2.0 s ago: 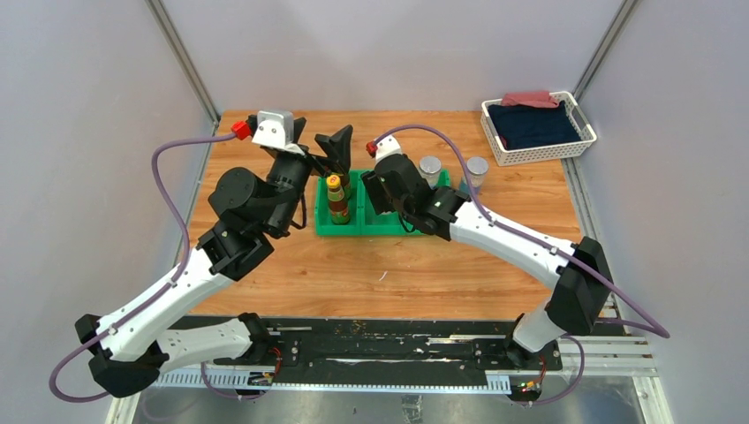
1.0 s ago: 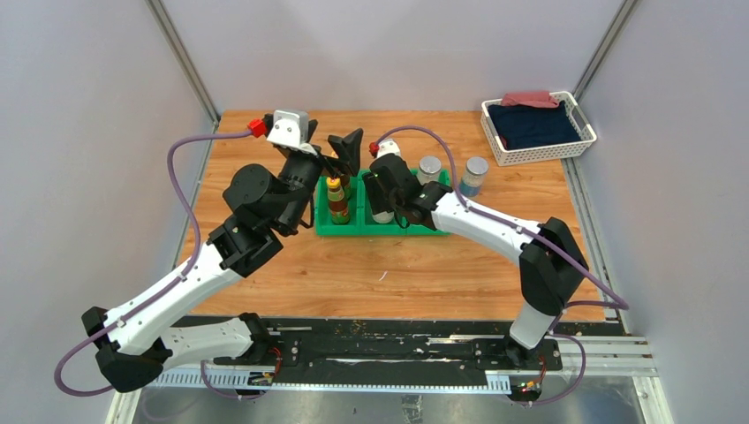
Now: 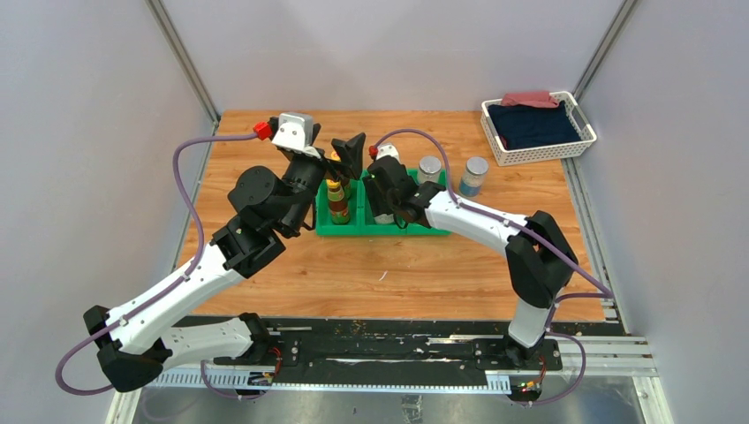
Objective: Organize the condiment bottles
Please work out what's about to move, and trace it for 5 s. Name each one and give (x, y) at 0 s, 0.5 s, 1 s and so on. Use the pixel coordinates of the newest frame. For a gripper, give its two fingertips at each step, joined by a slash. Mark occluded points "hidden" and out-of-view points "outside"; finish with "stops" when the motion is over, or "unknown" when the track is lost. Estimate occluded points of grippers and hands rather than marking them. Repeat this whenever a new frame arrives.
robot's left gripper: (322, 123)/(364, 132) (322, 123)/(364, 132) (324, 123)/(366, 133) (327, 124)/(368, 134) (328, 125)/(370, 135) (308, 114)/(351, 123) (308, 113)/(351, 123) (320, 115)/(364, 126) (345, 113)/(388, 132) (353, 115)/(395, 131) (352, 123)/(392, 131)
robot's right gripper: (376, 203)/(395, 196) (375, 201)/(395, 195) (375, 199)/(395, 193) (373, 199)/(397, 191) (372, 198)/(397, 190) (383, 171)/(411, 163) (448, 160)/(478, 161) (477, 164)/(506, 169) (485, 150)/(518, 158) (488, 146)/(519, 152) (480, 170)/(512, 173)

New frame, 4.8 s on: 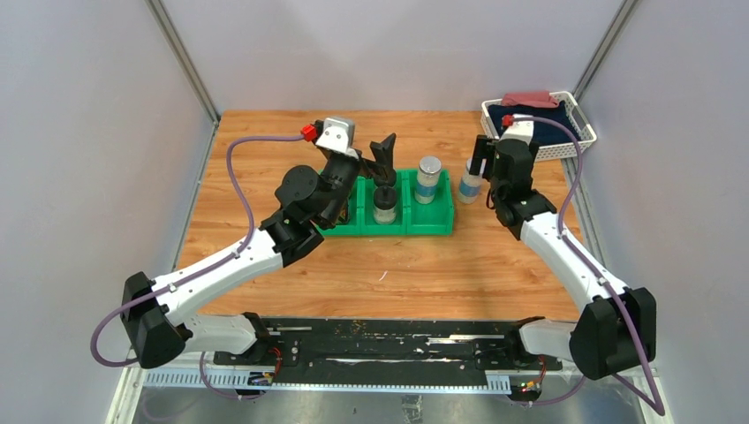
robot's left gripper: (353, 121)/(394, 133) (350, 145)/(385, 151) (342, 152)/(376, 157) (340, 151)/(374, 156) (337, 148)/(372, 151) (334, 150)/(367, 152) (335, 152)/(368, 154) (338, 152)/(370, 155) stops
robot's right gripper: (481, 154)/(514, 158) (473, 184)/(504, 184) (460, 191)/(490, 190) (468, 137)/(501, 143) (460, 150)/(492, 154) (463, 162)/(493, 169) (464, 168)/(494, 175) (465, 166)/(494, 174) (463, 165)/(491, 173) stops

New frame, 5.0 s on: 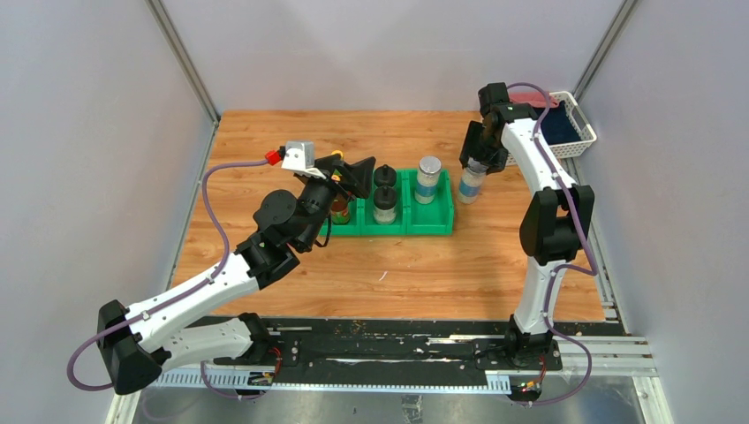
silver-lidded jar with blue label: (473, 179) (473, 179) (473, 179) (474, 173) (473, 161) (469, 177) (461, 198) (449, 215) (439, 220) (434, 217) (433, 211)
robot's left gripper: (341, 153)/(373, 156) (341, 153)/(373, 156) (340, 153)/(372, 156) (341, 153)/(372, 156) (335, 142)/(368, 144) (334, 139)/(368, 141) stops
robot's right gripper: (465, 167)/(486, 173) (465, 167)/(485, 173) (466, 167)/(486, 173) (470, 159)/(491, 165) (466, 153)/(489, 156) (459, 165)/(484, 165) (456, 189)/(481, 188) (442, 207)/(467, 204) (428, 213)/(452, 208) (423, 209)/(445, 205) (425, 200)/(447, 197)

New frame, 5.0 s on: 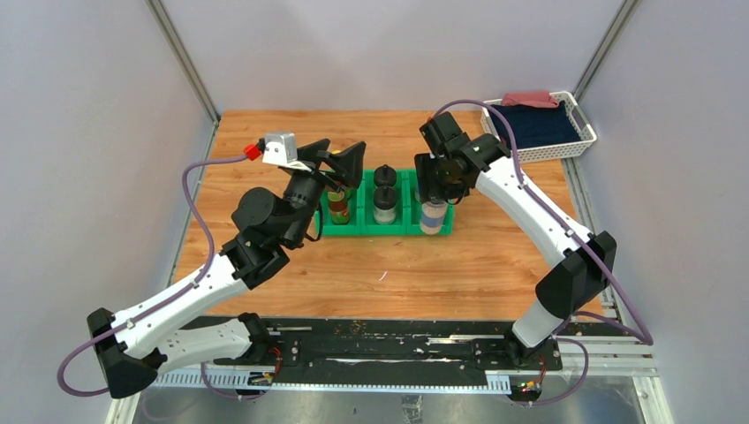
robot's right gripper: (425, 199)/(447, 197) (422, 193)/(445, 191) stops

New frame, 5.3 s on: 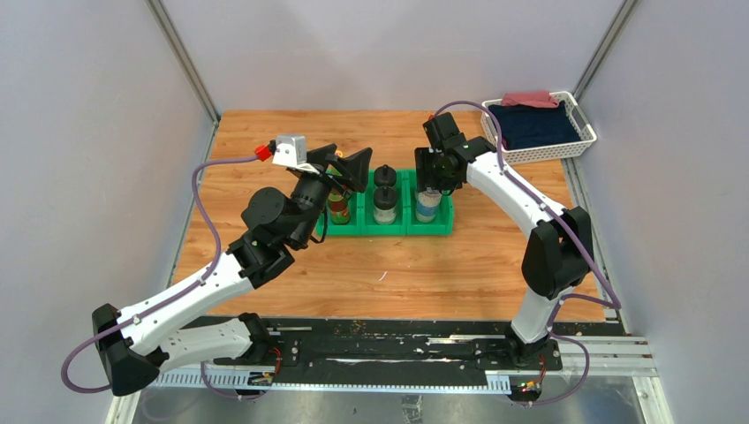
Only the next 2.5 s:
robot's left gripper: (337, 143)/(370, 147) (338, 144)/(371, 147) (337, 143)/(371, 147) (294, 111)/(338, 116) (270, 116)/(310, 116) (275, 138)/(307, 137)
robot's right gripper: (421, 189)/(442, 188) (418, 190)/(446, 188) (421, 185)/(449, 183) (478, 136)/(522, 135) (483, 152)/(523, 152) (495, 133)/(532, 137)

